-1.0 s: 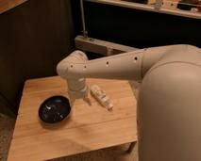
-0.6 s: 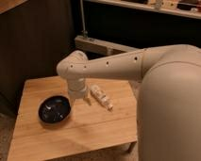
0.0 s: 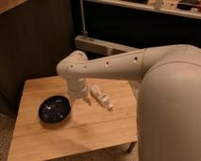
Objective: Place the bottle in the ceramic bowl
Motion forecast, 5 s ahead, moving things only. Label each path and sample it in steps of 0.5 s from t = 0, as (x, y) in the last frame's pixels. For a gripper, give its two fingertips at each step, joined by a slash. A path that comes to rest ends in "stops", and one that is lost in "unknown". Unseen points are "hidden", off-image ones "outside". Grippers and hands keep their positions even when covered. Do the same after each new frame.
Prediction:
robot's right gripper: (71, 105)/(90, 103) (71, 105)/(90, 103) (71, 105)/(90, 103) (71, 105)/(90, 103) (71, 104)/(90, 102) (76, 98)/(94, 94) (87, 90)/(102, 83) (92, 88)/(106, 80) (91, 87)/(104, 80) (93, 91)/(104, 83) (93, 94)/(103, 86)

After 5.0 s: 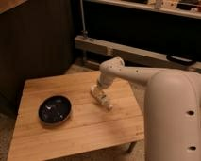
plastic bottle with white cap: (101, 97) (101, 97) (100, 99) (95, 91) (77, 84) (58, 86) (45, 98) (45, 107) (47, 108) stops
robot's right gripper: (93, 94)/(103, 86) (91, 97)/(101, 88) (92, 98)/(99, 91) (91, 88)/(92, 87) (76, 81)/(76, 80) (54, 84)/(55, 83) (40, 95)/(40, 93) (39, 104)/(39, 103) (41, 111)/(42, 102) (40, 116)/(43, 97) (40, 116)/(43, 97)

